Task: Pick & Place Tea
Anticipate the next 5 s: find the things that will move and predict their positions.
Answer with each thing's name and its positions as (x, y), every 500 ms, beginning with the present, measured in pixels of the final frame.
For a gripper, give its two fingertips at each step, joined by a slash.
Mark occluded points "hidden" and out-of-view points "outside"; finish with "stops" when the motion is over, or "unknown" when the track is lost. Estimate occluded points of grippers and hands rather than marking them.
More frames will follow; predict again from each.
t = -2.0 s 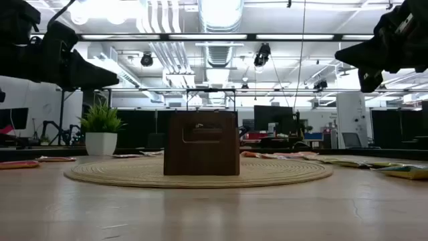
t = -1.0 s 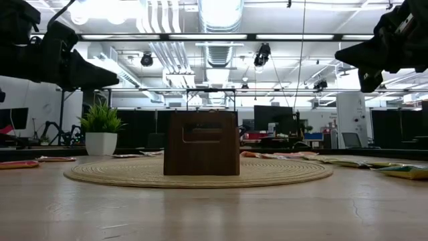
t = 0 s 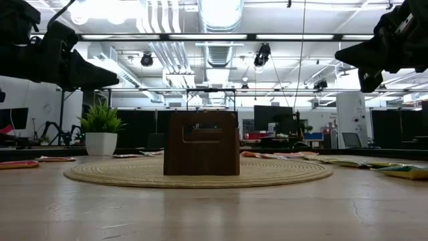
robot's right gripper: (336, 56)/(336, 56) (336, 56)/(336, 56) (336, 56)/(336, 56) (336, 56)/(336, 56) (336, 56)/(336, 56) (343, 55)/(343, 55) (341, 50)/(341, 50) outside outside (299, 5)/(299, 5) (292, 39)/(292, 39)

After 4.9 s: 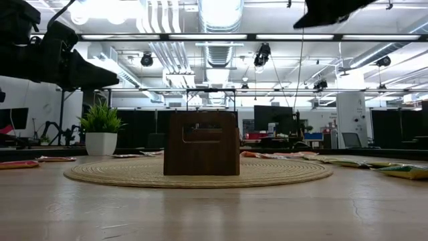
wooden tea box: (202, 143) (202, 143) (202, 143) (202, 143) (202, 143) (202, 143) (202, 143) (208, 143) (216, 143) stops
round woven placemat: (199, 171) (199, 171) (199, 171) (199, 171) (199, 171) (199, 171) (199, 171) (202, 171) (207, 170) stops
orange and white tea packet: (270, 156) (270, 156) (270, 156) (270, 156) (270, 156) (270, 156) (270, 156) (271, 156) (270, 155) (267, 143) (263, 120)
robot's right gripper: (293, 30)/(293, 30) (293, 60)/(293, 60) (288, 79)/(288, 79) (289, 111)/(290, 107) (281, 137)/(278, 132) (264, 152)/(261, 148) (263, 156)/(261, 152) (266, 161)/(264, 157) (266, 159)/(266, 159) (262, 144)/(262, 144) (260, 102)/(260, 102)

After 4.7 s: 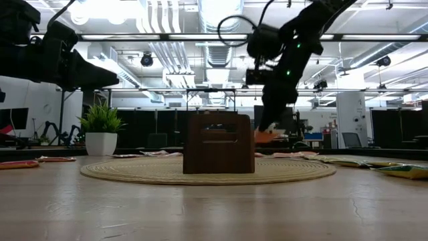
orange and white tea packet: (265, 136) (262, 109) (260, 83) (256, 64) (247, 74) (239, 84) (232, 105) (229, 110) (228, 117) (227, 125) (227, 125)
robot's right gripper: (260, 130)/(260, 130) (261, 80)/(261, 80) (260, 50)/(260, 50) (263, 40)/(263, 40) (245, 42)/(244, 42) (234, 52)/(234, 52) (222, 82)/(222, 82) (221, 85)/(221, 85) (221, 88)/(220, 89) (222, 82)/(220, 96) (258, 88)/(246, 94)

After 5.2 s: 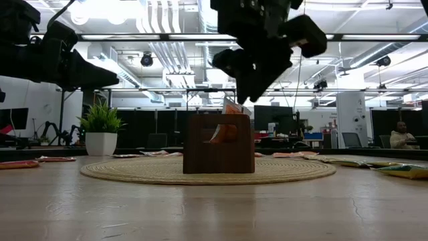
robot's right gripper: (251, 100)/(241, 101) (250, 100)/(240, 102) (253, 107)/(244, 108) (245, 112)/(243, 112) (235, 96)/(235, 96) (236, 86)/(236, 86) (252, 84)/(246, 88) (256, 111)/(240, 112) (253, 116)/(240, 117) (247, 123)/(241, 122) (234, 102)/(234, 102)

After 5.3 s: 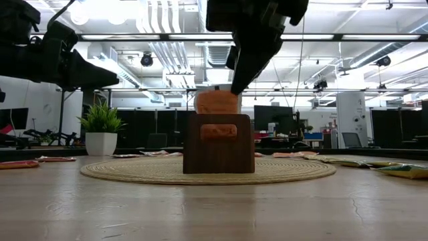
orange and white tea packet: (218, 114) (219, 118) (219, 123) (219, 125) stops
robot's right gripper: (236, 92)/(236, 92) (237, 127)/(237, 127) (241, 109)/(241, 110) (242, 109)/(242, 109) (245, 105)/(240, 110) (251, 83)/(242, 92) (259, 77)/(254, 80) (259, 91)/(259, 92) (260, 112)/(262, 113) (250, 131)/(253, 132) (248, 146)/(248, 147)

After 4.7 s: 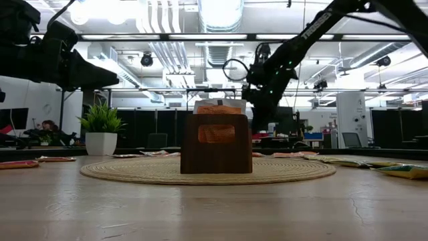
orange and white tea packet: (250, 155) (250, 155) (250, 154) (251, 154) (251, 153) (251, 153) (250, 149) (249, 139) (249, 121) (246, 104) (239, 87)
robot's right gripper: (250, 135)/(251, 137) (247, 149)/(247, 149) (244, 149)/(244, 149) (245, 150)/(245, 150) (247, 156)/(247, 156) (248, 157)/(248, 157) (251, 153)/(251, 153) (244, 128)/(244, 128) (247, 101)/(247, 101) (242, 82)/(242, 82) (238, 63)/(238, 63)

